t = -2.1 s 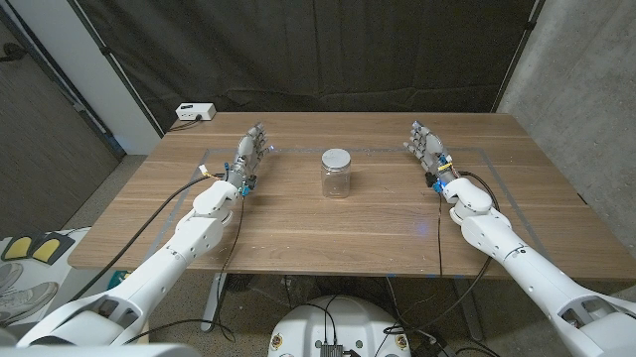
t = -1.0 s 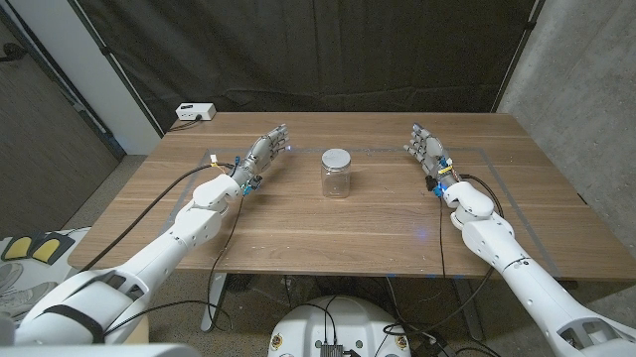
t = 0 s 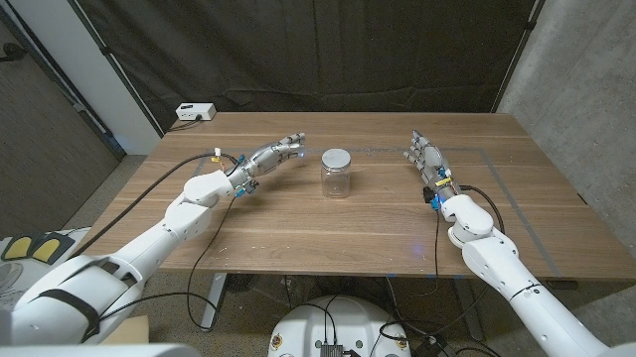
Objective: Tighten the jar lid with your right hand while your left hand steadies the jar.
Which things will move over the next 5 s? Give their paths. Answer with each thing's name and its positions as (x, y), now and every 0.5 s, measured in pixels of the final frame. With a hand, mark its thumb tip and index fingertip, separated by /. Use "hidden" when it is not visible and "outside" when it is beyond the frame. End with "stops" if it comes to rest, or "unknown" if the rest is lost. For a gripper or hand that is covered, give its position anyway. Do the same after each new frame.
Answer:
left robot hand: (302, 149)/(304, 134) (310, 165)/(316, 140) (315, 175)/(320, 145) (320, 179)/(323, 150) (325, 182)/(326, 157) (329, 183)/(329, 157) (334, 181)/(333, 157) (337, 179)/(335, 156) stops
right robot hand: (411, 148)/(415, 131) (415, 154)/(419, 138) (418, 157)/(424, 141) (420, 159)/(426, 143) (420, 161)/(426, 144) (415, 154)/(420, 139) (405, 145)/(408, 131) (384, 135)/(389, 124) (367, 142)/(374, 124) (359, 150)/(363, 127) (357, 155)/(353, 131)

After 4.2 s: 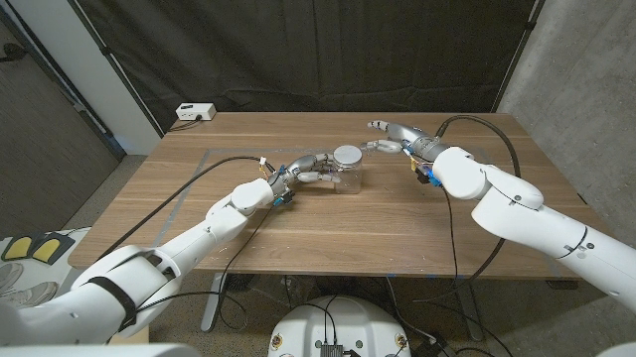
right robot hand: (361, 147)/(369, 124) (359, 152)/(359, 128) (356, 157)/(350, 132) (354, 162)/(340, 137) (352, 163)/(334, 140) (350, 163)/(331, 145) (349, 164)/(331, 149) (348, 164)/(332, 151) (347, 165)/(332, 153) (343, 164)/(333, 150) (338, 163)/(336, 146)

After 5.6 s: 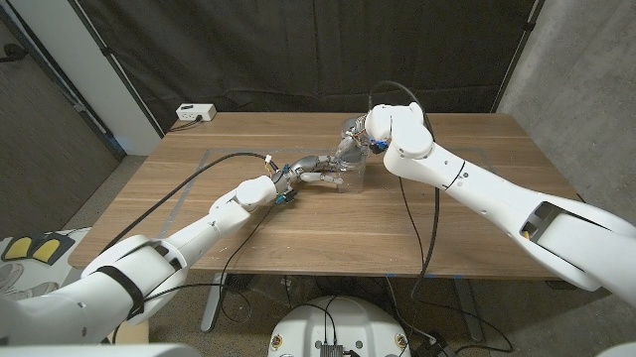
right robot hand: (336, 159)/(344, 142) (338, 154)/(351, 140) (345, 147)/(362, 140) (340, 131)/(353, 130) (332, 139)/(344, 121) (342, 154)/(337, 133) (353, 163)/(338, 147) (359, 163)/(341, 148) (357, 164)/(342, 148) (353, 166)/(344, 148) (345, 164)/(346, 144)

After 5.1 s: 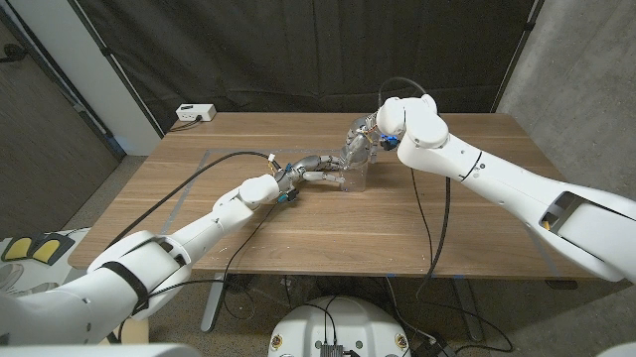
right robot hand: (344, 164)/(347, 143) (341, 160)/(352, 140) (347, 149)/(362, 141) (352, 144)/(369, 143) (353, 141)/(370, 139) (351, 125)/(368, 118) (348, 128)/(361, 112) (344, 142)/(349, 116) (353, 146)/(354, 129) (356, 156)/(350, 140) (357, 160)/(346, 143)

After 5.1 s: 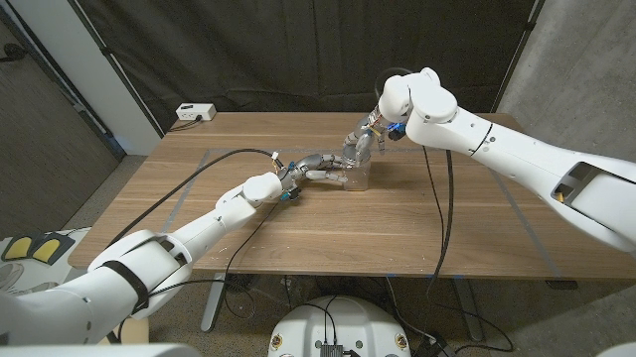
silver jar lid: (357, 153) (358, 153) (358, 153) (356, 152) (357, 151) (363, 149) (370, 146) (371, 148) (368, 152) stops
left robot hand: (347, 179)/(345, 159) (347, 179)/(345, 159) (347, 178)/(345, 158) (346, 178)/(345, 157) (347, 178)/(345, 157) (344, 176)/(346, 160) (339, 174)/(347, 163) (338, 173)/(347, 162) (337, 168)/(343, 154) (334, 146)/(328, 123) (324, 124)/(311, 99)
right robot hand: (357, 161)/(345, 144) (356, 161)/(346, 144) (351, 161)/(350, 142) (345, 161)/(353, 140) (342, 158)/(356, 139) (348, 150)/(364, 137) (355, 141)/(372, 135) (354, 127)/(373, 121) (351, 111)/(369, 101) (358, 95)/(373, 90) (371, 83)/(379, 79)

